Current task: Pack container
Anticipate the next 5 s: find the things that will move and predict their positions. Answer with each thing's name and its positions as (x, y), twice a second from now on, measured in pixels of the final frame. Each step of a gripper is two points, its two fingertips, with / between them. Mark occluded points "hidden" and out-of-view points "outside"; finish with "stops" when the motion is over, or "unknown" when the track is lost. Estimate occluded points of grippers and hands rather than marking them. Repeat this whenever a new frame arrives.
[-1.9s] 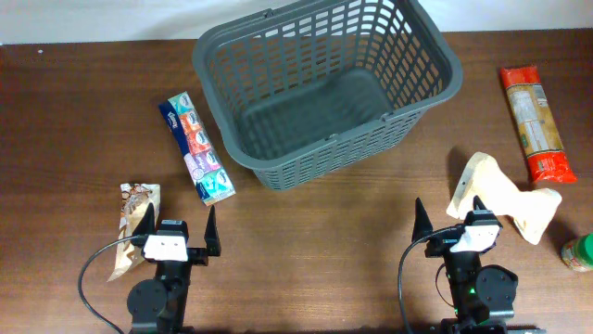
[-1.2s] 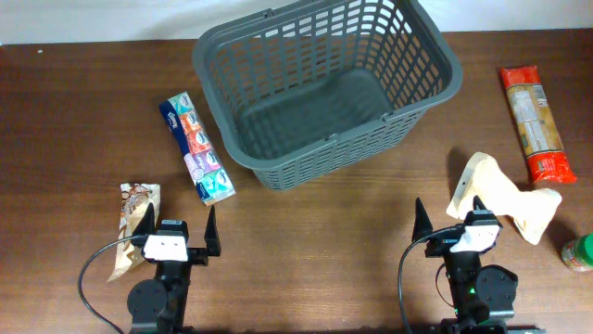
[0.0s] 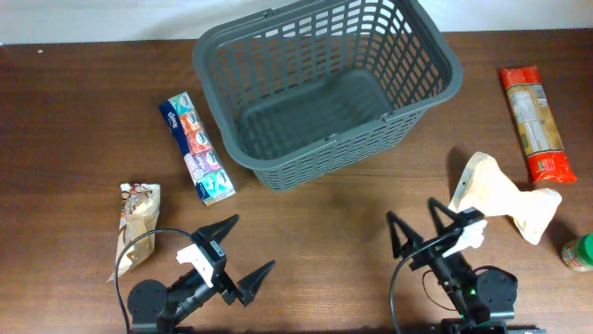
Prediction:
robot's left gripper: (242, 224)/(272, 263) (240, 227)/(271, 275) (247, 246)/(273, 309) (197, 197)/(241, 230) (171, 178)/(223, 203) (187, 159)/(229, 172) (167, 158)/(217, 150) (304, 198)/(363, 220) (287, 187)/(348, 206) (283, 191)/(344, 210) (314, 201)/(314, 201)
robot's right gripper: (391, 215)/(425, 203) (385, 232)/(413, 205) (380, 256)/(399, 228) (403, 231)/(430, 219) (401, 179)/(430, 184) (431, 124)/(469, 127) (433, 105)/(484, 111) (430, 73)/(482, 78) (435, 32)/(491, 33) (391, 17)/(434, 20) (403, 50)/(403, 50)

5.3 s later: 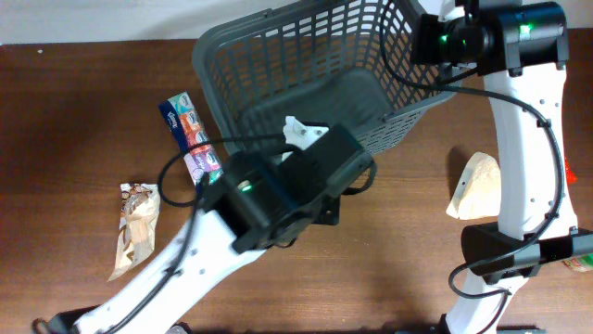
grey plastic basket: (327, 91) (327, 91) (327, 91) (327, 91) (327, 91) (329, 89) (334, 86) (339, 85) stops
robot's left gripper: (313, 197)/(313, 197) (320, 199)/(320, 199) (316, 188)/(316, 188) (307, 177)/(307, 177) (298, 173)/(298, 173) (278, 168)/(278, 168) (258, 160)/(258, 160) (241, 153)/(241, 153) (238, 152)/(238, 152) (230, 153)/(230, 153) (138, 190)/(188, 169)
robot's right gripper: (422, 50)/(422, 50) (418, 63)/(418, 63) (416, 70)/(416, 70) (419, 82)/(419, 82) (420, 91)/(420, 91) (421, 96)/(421, 96) (423, 104)/(423, 104) (424, 112)/(424, 112) (424, 115)/(424, 115) (423, 102)/(424, 102) (429, 58)/(488, 65)

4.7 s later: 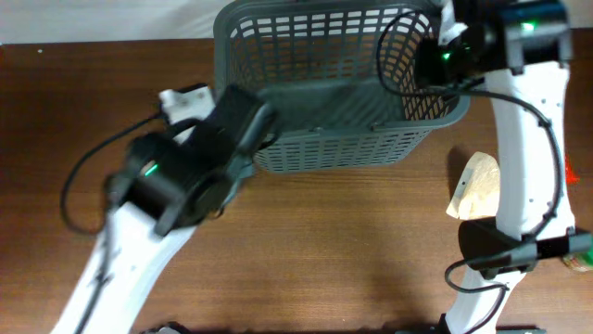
robot's left gripper: (214, 156)/(214, 156) (97, 204)/(166, 176) (76, 204)/(152, 181) (97, 207)/(170, 188) (101, 206)/(176, 192) stops
robot's right gripper: (422, 81)/(428, 82) (518, 59)/(589, 79) (585, 153)/outside (591, 172)/outside outside (582, 230)/outside outside outside outside outside outside

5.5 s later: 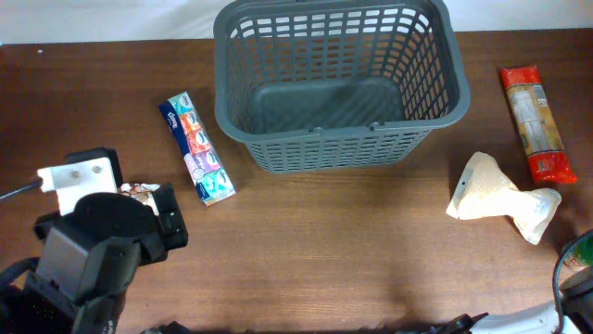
jar with green lid: (580, 253) (580, 253) (580, 253) (580, 253) (580, 253) (580, 253) (578, 249) (578, 249) (586, 218) hidden (439, 7)
robot's right gripper: outside outside outside outside (581, 234)/(589, 277) (583, 231)/(590, 275) (584, 238)/(589, 267) (583, 239)/(587, 266) outside outside (419, 2)/(448, 7)

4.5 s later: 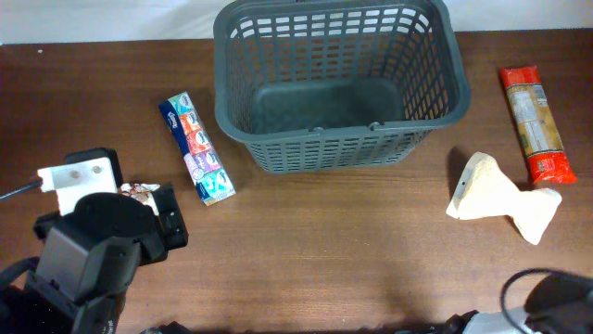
jar with green lid: hidden (439, 7) (387, 63) (388, 91) (388, 105) (388, 118) stops
robot's right gripper: outside (419, 2)/(448, 7) (369, 56)/(396, 58) (364, 106)/(390, 108) (366, 110)/(391, 112) (373, 118)/(398, 118) (374, 121)/(399, 121) (374, 121)/(399, 121) (372, 120)/(401, 120) (367, 118)/(404, 117) (372, 48)/(418, 47)

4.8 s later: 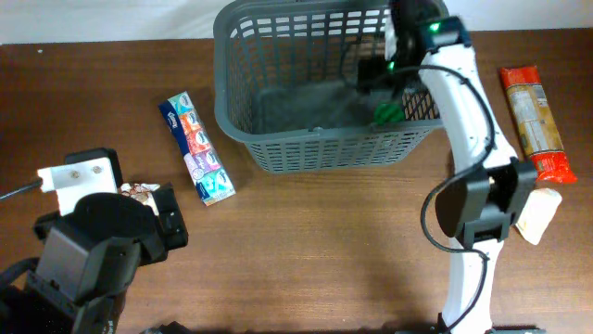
robot's right gripper: (361, 85)/(401, 85) (451, 26)/(510, 32) (504, 20)/(568, 30) (538, 82)/(580, 122) (535, 155)/(548, 197) (511, 172)/(517, 211) (502, 176)/(506, 215) (503, 174)/(503, 213) (498, 180)/(500, 217) (498, 188)/(500, 224) (497, 200)/(498, 219)

